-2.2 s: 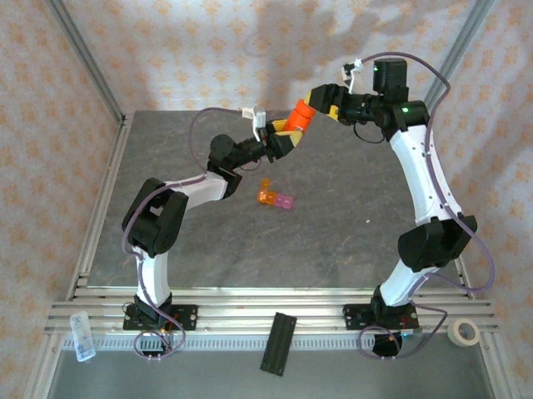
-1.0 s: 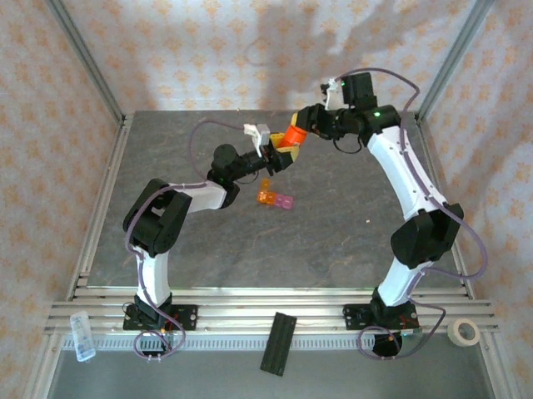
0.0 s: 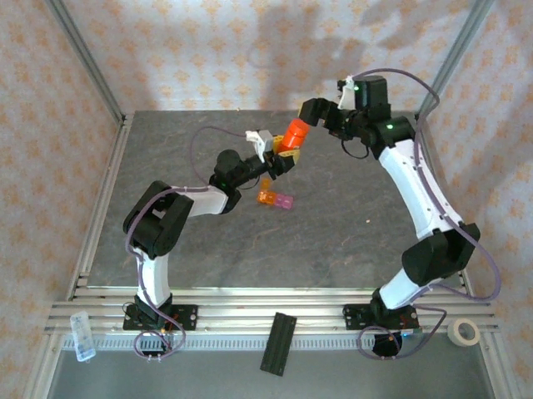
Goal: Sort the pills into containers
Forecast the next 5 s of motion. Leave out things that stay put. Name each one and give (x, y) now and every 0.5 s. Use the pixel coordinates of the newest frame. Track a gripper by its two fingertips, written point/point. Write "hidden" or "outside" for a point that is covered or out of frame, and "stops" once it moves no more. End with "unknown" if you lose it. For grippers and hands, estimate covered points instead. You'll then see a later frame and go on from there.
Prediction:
orange pill bottle: (292, 138) (295, 135) (296, 138) (295, 142) (293, 146) (291, 150) (281, 160) (286, 141) (291, 140) (297, 138) (296, 135)
robot's left gripper: (290, 140)/(298, 150) (297, 140)/(300, 149) (298, 140)/(301, 149) (298, 140)/(301, 149) (298, 145)/(299, 155) (293, 153)/(295, 161) (281, 160)/(290, 169) (285, 143)/(293, 152) (298, 136)/(300, 144) stops
robot's right gripper: (301, 113)/(322, 123) (299, 115)/(315, 116) (300, 125)/(312, 126) (302, 125)/(310, 125) (304, 133)/(311, 132) (294, 138)/(302, 138) (292, 152)/(296, 154) (297, 128)/(316, 135) (295, 116)/(314, 117) (295, 121)/(306, 121) (297, 119)/(304, 118)

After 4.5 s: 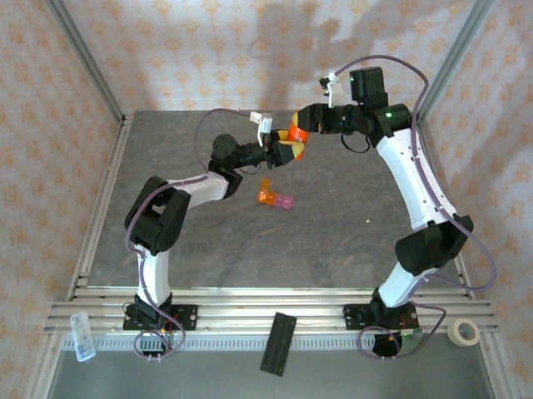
orange pill bottle: (297, 138) (296, 135) (293, 142) (286, 158) (287, 150) (291, 139) (295, 139) (297, 142) stops
robot's left gripper: (301, 137)/(303, 144) (300, 135)/(302, 142) (299, 143)/(299, 151) (286, 160)/(292, 167) (286, 155)/(293, 163) (294, 141)/(299, 150) (302, 141)/(304, 150) (303, 144)/(304, 152) (300, 148)/(303, 156) (292, 154)/(300, 162) (293, 142)/(299, 151)
robot's right gripper: (295, 121)/(306, 121) (297, 119)/(304, 118) (296, 132)/(303, 130) (284, 148)/(293, 149) (283, 141)/(298, 145) (297, 122)/(319, 127) (293, 124)/(313, 123) (295, 126)/(305, 125) (294, 131)/(305, 132) (291, 138)/(303, 141) (296, 116)/(320, 120)

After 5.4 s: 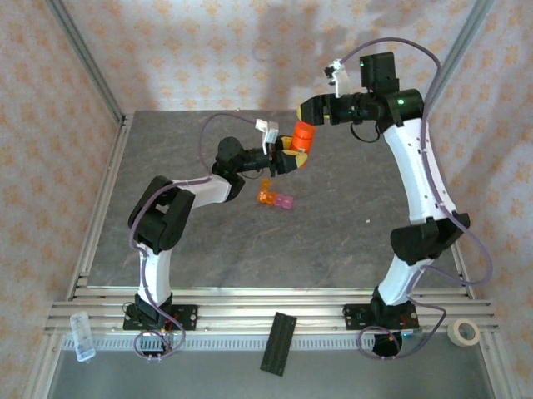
orange pill bottle: (301, 144) (302, 147) (301, 154) (295, 162) (296, 145) (301, 144) (300, 151) (299, 160) (300, 155) (301, 147) (302, 143)
robot's left gripper: (304, 145)/(306, 154) (306, 148)/(307, 157) (305, 150)/(306, 158) (296, 161)/(303, 170) (296, 146)/(303, 156) (303, 145)/(305, 154) (305, 148)/(306, 157) (303, 159)/(307, 168) (296, 161)/(305, 170) (296, 139)/(302, 148) (305, 145)/(308, 154)
robot's right gripper: (299, 114)/(315, 111) (297, 130)/(309, 128) (300, 133)/(309, 133) (296, 145)/(306, 148) (299, 114)/(323, 121) (297, 122)/(316, 117) (297, 132)/(307, 130) (299, 143)/(309, 144) (298, 145)/(309, 148) (303, 108)/(324, 112) (294, 127)/(311, 126)

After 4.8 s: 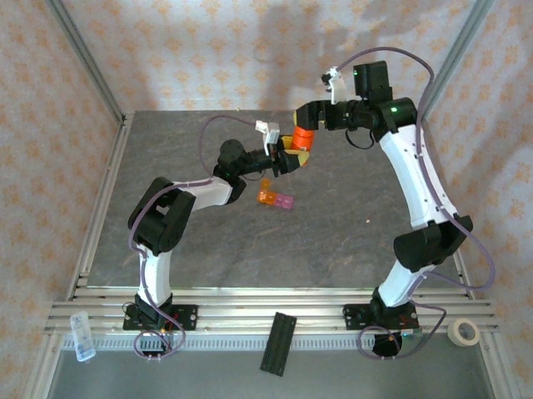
orange pill bottle: (301, 142) (302, 145) (297, 162) (298, 149) (301, 143) (303, 140) (304, 140) (305, 141) (302, 148) (299, 153) (300, 145)
robot's left gripper: (304, 143)/(307, 152) (306, 145)/(308, 154) (298, 163)/(305, 171) (298, 154)/(307, 162) (299, 132)/(304, 141) (306, 139)/(309, 147) (307, 140)/(310, 148) (308, 141)/(310, 149) (307, 145)/(310, 153) (299, 158)/(309, 166) (299, 142)/(309, 150)
robot's right gripper: (296, 119)/(314, 117) (297, 129)/(307, 128) (293, 147)/(305, 150) (293, 132)/(312, 140) (305, 100)/(327, 101) (295, 123)/(310, 122) (291, 128)/(307, 128) (296, 123)/(310, 123) (300, 128)/(309, 128) (300, 141)/(309, 144) (303, 110)/(320, 119)

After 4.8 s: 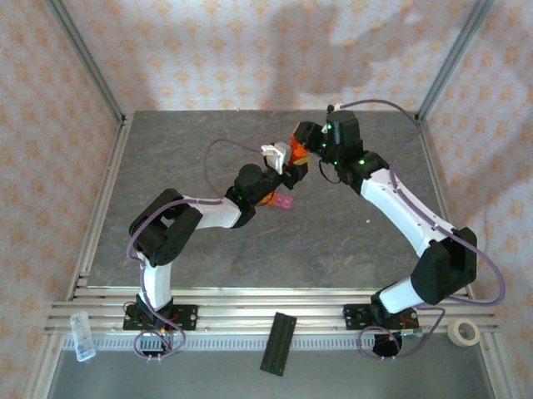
orange pill bottle: (299, 148) (303, 140) (303, 139) (300, 147) (297, 149) (299, 140) (303, 137) (305, 142) (311, 152) (323, 164) (321, 165)
robot's left gripper: (297, 149)/(308, 157) (297, 130)/(304, 139) (309, 138)/(312, 147) (308, 144)/(312, 152) (296, 152)/(307, 160) (296, 134)/(304, 142) (309, 140)/(311, 148) (310, 142)/(311, 149) (300, 153)/(306, 166) (265, 144)/(281, 159) (250, 148)/(272, 160)
robot's right gripper: (299, 129)/(309, 134) (311, 98)/(331, 103) (297, 123)/(313, 123) (299, 127)/(307, 127) (295, 134)/(302, 137) (316, 109)/(336, 117) (298, 132)/(316, 130) (299, 136)/(307, 135) (316, 142)/(324, 143) (332, 166)/(340, 168) (323, 122)/(341, 127)

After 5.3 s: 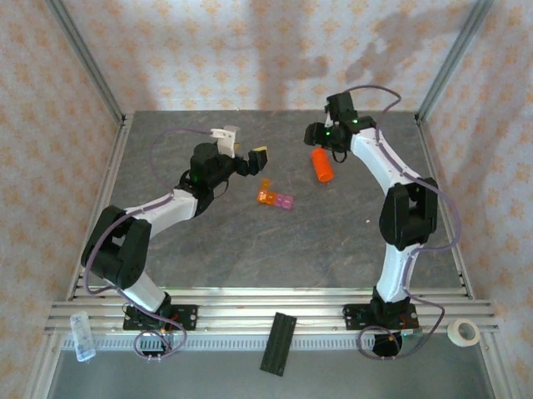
orange pill bottle: (321, 165) (326, 165) (325, 165) (323, 165) (321, 166) (320, 168) (325, 172) (326, 204) (340, 212) (337, 210) (336, 216)
robot's left gripper: (240, 141)/(264, 148) (228, 144)/(243, 138) (214, 132)/(241, 134) (208, 135)/(237, 140) (208, 136)/(237, 141) (209, 137)/(237, 143) (209, 135)/(238, 140) (214, 146)/(243, 152) (211, 154)/(240, 159) stops
robot's right gripper: (309, 139)/(327, 143) (291, 176)/(309, 177) (301, 134)/(323, 136) (307, 153)/(328, 152) (308, 159)/(326, 158) (311, 166)/(322, 164) (316, 164)/(328, 164) (320, 190)/(334, 191) (336, 198)/(350, 201) (335, 204)/(349, 208) (333, 209)/(350, 217)

